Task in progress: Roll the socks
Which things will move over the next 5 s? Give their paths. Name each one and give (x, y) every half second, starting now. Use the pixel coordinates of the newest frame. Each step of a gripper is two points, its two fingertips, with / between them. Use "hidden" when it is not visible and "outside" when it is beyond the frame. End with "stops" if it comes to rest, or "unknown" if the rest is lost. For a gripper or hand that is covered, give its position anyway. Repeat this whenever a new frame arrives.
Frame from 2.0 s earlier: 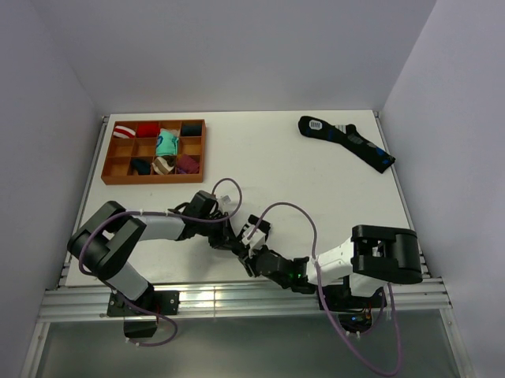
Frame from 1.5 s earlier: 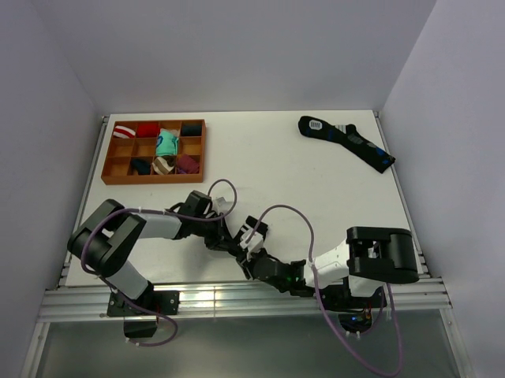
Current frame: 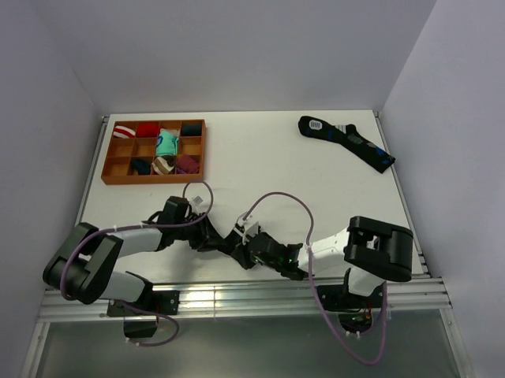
black sock with white stripes: (241, 240) (240, 238) (246, 234) (247, 234) stops
robot's left gripper: (221, 246)/(226, 243) (218, 235)/(223, 232) (216, 238)/(221, 235) (224, 245)/(230, 243) (227, 243)/(233, 241) (230, 237)/(236, 234) (231, 235)/(237, 233) (235, 233)/(241, 232) (229, 238)/(235, 236) stops
robot's right gripper: (232, 253)/(234, 252) (234, 248)/(236, 248) (241, 246)/(242, 246) (243, 246)/(244, 246) stops

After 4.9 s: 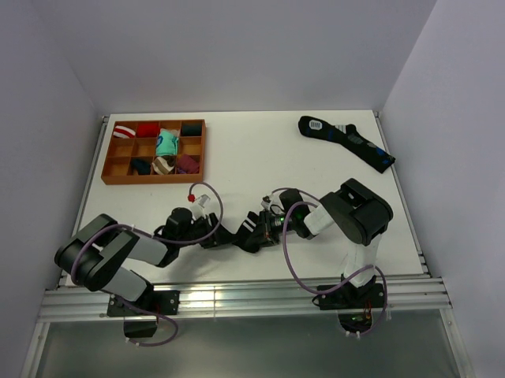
robot's right gripper: (246, 244)/(247, 245) (246, 244)/(247, 245) (247, 244)/(248, 244) (251, 234)/(256, 235) (264, 219)/(269, 218) (239, 234)/(245, 229) (239, 236)/(245, 231) (240, 241)/(246, 236) (239, 246)/(247, 241) (238, 246)/(247, 240) (234, 248)/(246, 240)

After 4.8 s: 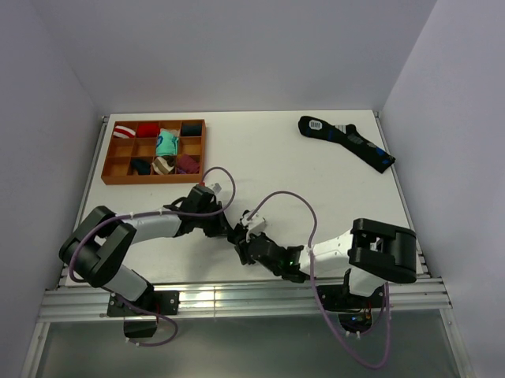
robot's left gripper: (233, 233)/(233, 233) (231, 234)/(231, 234) (230, 235)/(230, 235) (229, 235)/(229, 235) (229, 235)/(229, 235) (228, 235)/(228, 235) (228, 235)/(228, 235) (227, 236)/(227, 236) (227, 236)/(227, 236) (227, 236)/(227, 236) (220, 226)/(225, 225)
robot's right gripper: (235, 247)/(246, 240) (235, 248)/(247, 240) (239, 247)/(252, 237) (238, 245)/(249, 235) (242, 252)/(252, 243) (243, 252)/(256, 242) (232, 247)/(245, 235) (234, 249)/(245, 237) (234, 251)/(244, 241) stops

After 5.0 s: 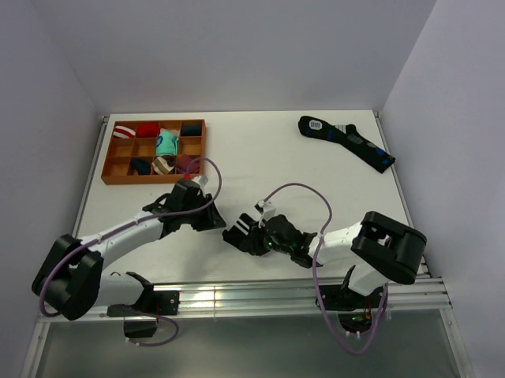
robot's left gripper: (220, 225)/(225, 224) (220, 231)/(225, 230) (236, 211)/(242, 210) (245, 222)/(251, 223) (242, 220)/(249, 221) (249, 221)/(252, 221) (243, 219)/(243, 219) (236, 216)/(236, 216) (233, 214)/(234, 214) (227, 209)/(232, 209) (224, 221)/(231, 222)
robot's right gripper: (241, 245)/(244, 243) (249, 245)/(251, 245) (250, 246)/(252, 246) (250, 246)/(252, 246) (250, 246)/(252, 246) (250, 246)/(252, 246) (253, 247)/(256, 247) (249, 245)/(251, 245) stops

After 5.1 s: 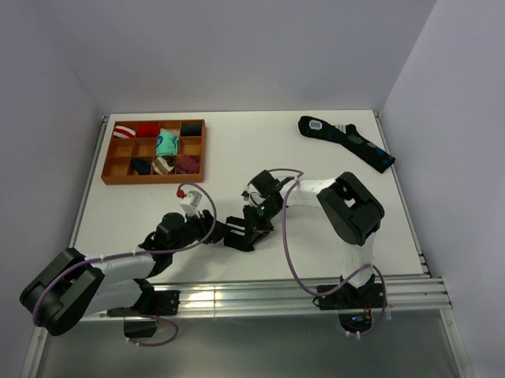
black sock with white stripes: (239, 234) (238, 235) (238, 235) (238, 235) (239, 234) (243, 233) (248, 231) (251, 228) (251, 227) (250, 229) (248, 231)
robot's left gripper: (222, 225)/(230, 226) (216, 229)/(225, 230) (223, 232)/(231, 234) (223, 235)/(230, 237) (225, 235)/(231, 235) (233, 231)/(233, 231) (237, 229)/(237, 229) stops
robot's right gripper: (245, 246)/(247, 246) (244, 246)/(246, 246) (244, 246)/(247, 246) (244, 246)/(247, 246) (244, 246)/(247, 246) (245, 247)/(247, 247) (250, 243)/(255, 243) (256, 228)/(265, 226) (246, 231)/(254, 226) (246, 236)/(255, 228) (242, 237)/(250, 228)

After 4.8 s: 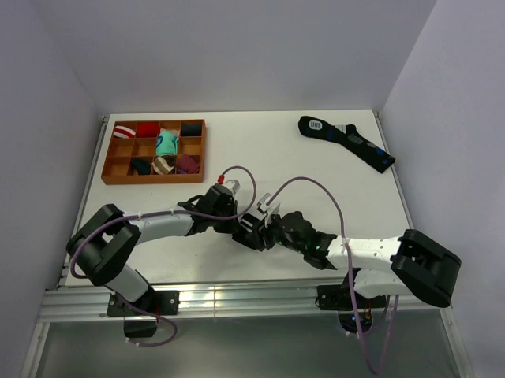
robot's left gripper: (240, 230)/(240, 230) (239, 230)/(239, 230) (239, 230)/(239, 230) (239, 230)/(239, 230) (238, 230)/(238, 230) (236, 229)/(236, 229) (225, 228)/(230, 227) (220, 223)/(227, 221) (222, 224)/(228, 223) (222, 227)/(231, 226) (226, 228)/(234, 228)
robot's right gripper: (245, 235)/(254, 225) (240, 243)/(247, 234) (239, 246)/(246, 236) (238, 242)/(246, 234) (239, 239)/(245, 233) (238, 237)/(241, 234) (233, 235)/(236, 233) (232, 234)/(235, 233) (236, 236)/(239, 235) (238, 236)/(241, 237) (241, 237)/(243, 237)

